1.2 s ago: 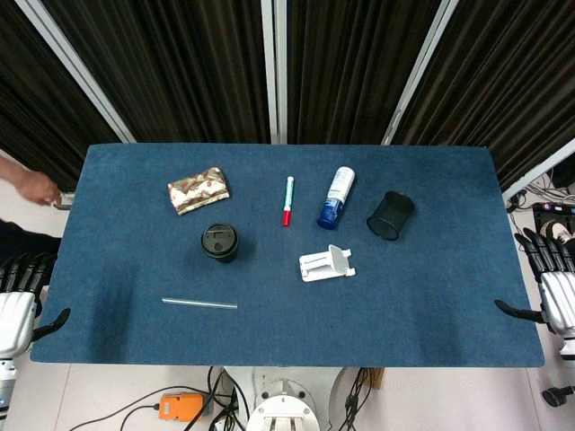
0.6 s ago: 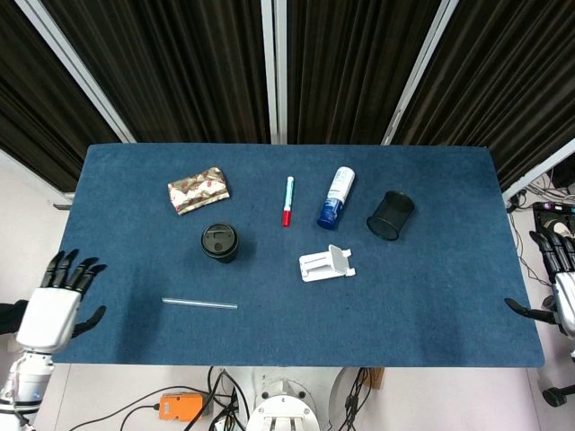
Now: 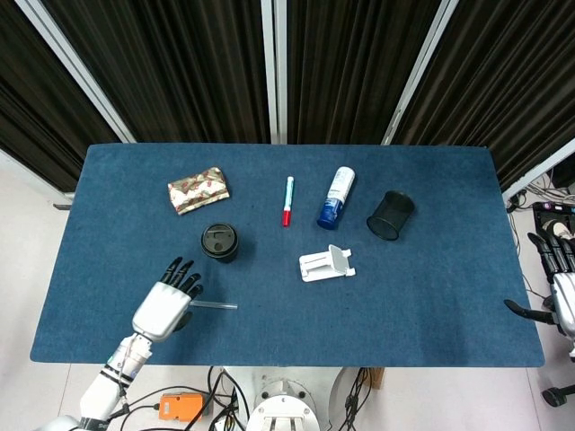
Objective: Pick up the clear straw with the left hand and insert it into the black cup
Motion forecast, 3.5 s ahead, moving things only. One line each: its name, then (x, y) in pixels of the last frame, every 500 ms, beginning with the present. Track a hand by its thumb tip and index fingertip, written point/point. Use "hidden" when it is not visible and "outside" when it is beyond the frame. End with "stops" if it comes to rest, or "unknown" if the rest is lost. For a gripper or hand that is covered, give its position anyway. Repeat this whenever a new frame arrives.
clear straw: (199, 304) (199, 304) (199, 304) (197, 304) (186, 278) (198, 236) (211, 219) (211, 224)
left robot hand: (190, 313)/(201, 288) (205, 312)/(214, 288) (210, 310)/(218, 289) (206, 309)/(213, 289) (192, 280)/(192, 267) (200, 236)/(193, 223) (212, 218)/(204, 206) (211, 223)/(204, 212)
right robot hand: (505, 302)/(528, 234) (504, 303)/(527, 236) (505, 304)/(527, 237) (505, 304)/(527, 238) (489, 313)/(505, 249) stops

